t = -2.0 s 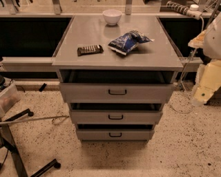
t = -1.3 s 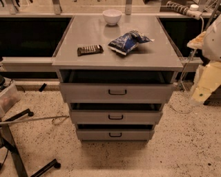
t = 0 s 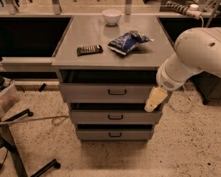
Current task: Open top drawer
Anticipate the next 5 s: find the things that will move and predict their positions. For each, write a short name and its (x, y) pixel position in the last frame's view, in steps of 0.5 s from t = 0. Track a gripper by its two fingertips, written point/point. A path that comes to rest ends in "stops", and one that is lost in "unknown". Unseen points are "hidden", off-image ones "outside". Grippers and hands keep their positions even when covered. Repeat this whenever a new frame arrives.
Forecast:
robot gripper with yellow fingers: (158, 70)/(148, 110) (156, 72)/(146, 111) (154, 76)/(142, 113) (144, 79)/(133, 113) (141, 80)/(130, 113) (138, 79)/(127, 110) (136, 81)/(126, 110) (138, 82)/(130, 115) (141, 85)/(134, 119) stops

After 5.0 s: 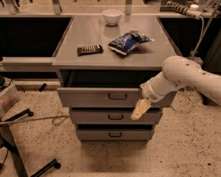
grey top drawer: (116, 79) (116, 79) (116, 79) (116, 79) (116, 80) (116, 82) (117, 84) (117, 84) (117, 86) stops
robot gripper with yellow fingers: (140, 86)/(133, 119) (139, 77)/(130, 111) (135, 80)/(127, 113) (133, 85)/(126, 116) (133, 86)/(128, 118) (134, 89)/(129, 121) (136, 91)/(132, 124) (135, 93)/(132, 126) (137, 95)/(133, 129) stops

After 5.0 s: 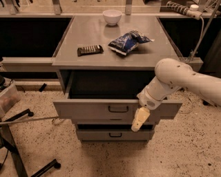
grey top drawer: (117, 87) (117, 91) (117, 95) (117, 96) (117, 98) (117, 100) (117, 103) (118, 106) (118, 108) (118, 109) (118, 113)
robot gripper with yellow fingers: (137, 96)/(134, 130) (142, 101)/(138, 136) (147, 106)/(141, 142) (148, 109)/(142, 146) (149, 113)/(143, 150) (150, 116)/(145, 154) (151, 119)/(146, 159) (152, 124)/(148, 162) (156, 127)/(152, 167) (153, 129)/(150, 170) (154, 134)/(151, 174)

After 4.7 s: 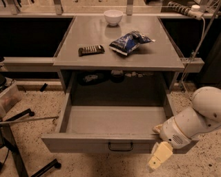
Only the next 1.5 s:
grey top drawer: (118, 110) (118, 115) (119, 119) (119, 121)
robot gripper with yellow fingers: (153, 129)/(150, 170) (155, 136)/(151, 175) (156, 141)/(153, 176) (156, 146)/(155, 176)

